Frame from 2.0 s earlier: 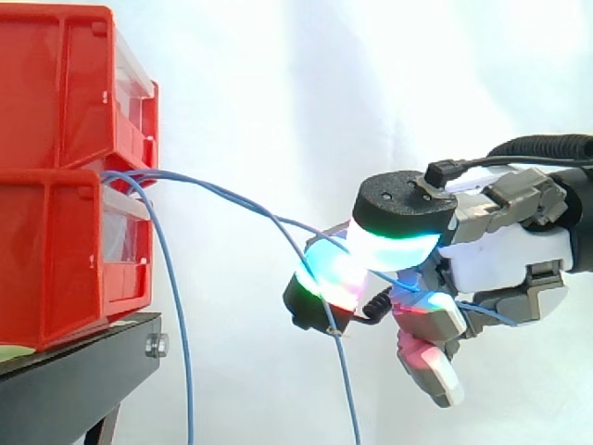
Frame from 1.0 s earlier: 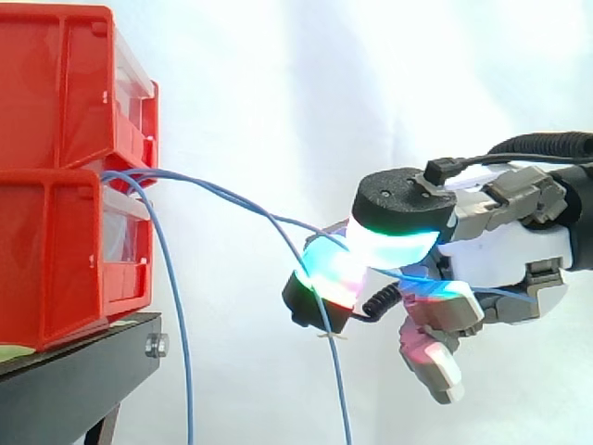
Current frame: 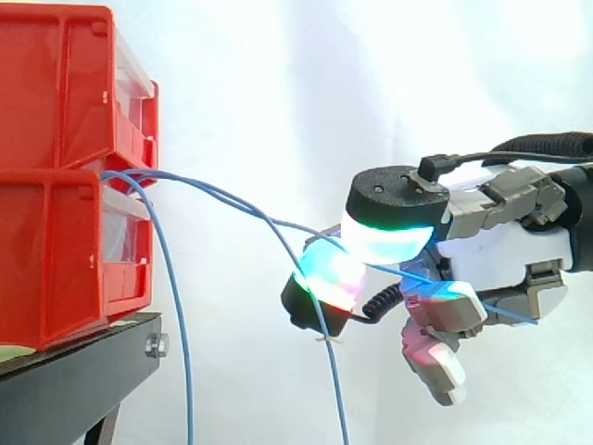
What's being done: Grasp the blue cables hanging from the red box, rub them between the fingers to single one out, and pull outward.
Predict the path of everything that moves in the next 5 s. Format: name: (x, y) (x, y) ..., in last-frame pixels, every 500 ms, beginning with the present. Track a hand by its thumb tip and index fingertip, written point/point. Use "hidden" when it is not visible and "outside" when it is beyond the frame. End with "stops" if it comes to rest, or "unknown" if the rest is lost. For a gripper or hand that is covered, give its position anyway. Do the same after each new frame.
blue cable: (324, 236) (329, 242) (334, 247) (333, 260) (339, 262) (341, 263) (342, 259) (342, 255) stops
blue cable with twist tie: (275, 230) (275, 233) (274, 236) (240, 263) (245, 262) (244, 263) (242, 261) stops
five-fingered robot hand: (355, 243)/(332, 268) (357, 250)/(333, 271) (359, 257)/(335, 273) (370, 275)/(341, 287) (372, 276)/(343, 284) (372, 274)/(343, 287) (372, 269)/(344, 285) (371, 264)/(345, 281) (371, 261)/(345, 279) stops

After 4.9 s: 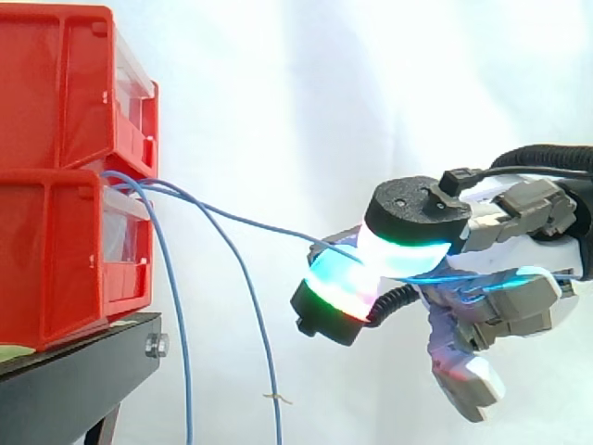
blue cable: (343, 252) (343, 252) (343, 251) (344, 256) (344, 261) (331, 259) (317, 256) (326, 272) (339, 295) (350, 270) (334, 267)
blue cable with twist tie: (240, 260) (233, 267) (231, 268) (232, 268) (232, 268) (233, 268) (234, 268) (231, 273) (226, 279) (241, 272) (193, 287)
five-fingered robot hand: (372, 257)/(346, 277) (365, 253)/(343, 276) (364, 252)/(343, 275) (365, 258)/(343, 279) (366, 264)/(343, 282) (366, 267)/(343, 284) (369, 270)/(345, 287) (392, 284)/(372, 304) (430, 306)/(415, 329) (462, 274)/(447, 300) (423, 250)/(402, 272)

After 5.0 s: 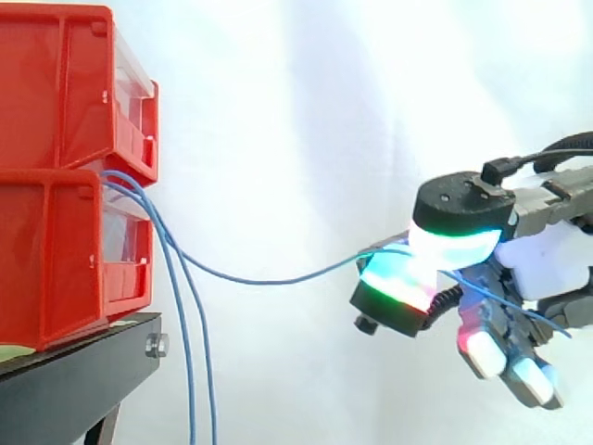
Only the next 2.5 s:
blue cable: (334, 267) (350, 259) (359, 225) stops
blue cable with twist tie: (193, 287) (210, 286) (237, 271) (229, 275) stops
five-fingered robot hand: (423, 250)/(402, 272) (448, 258)/(421, 280) (468, 230)/(441, 250) (456, 232)/(430, 251) stops

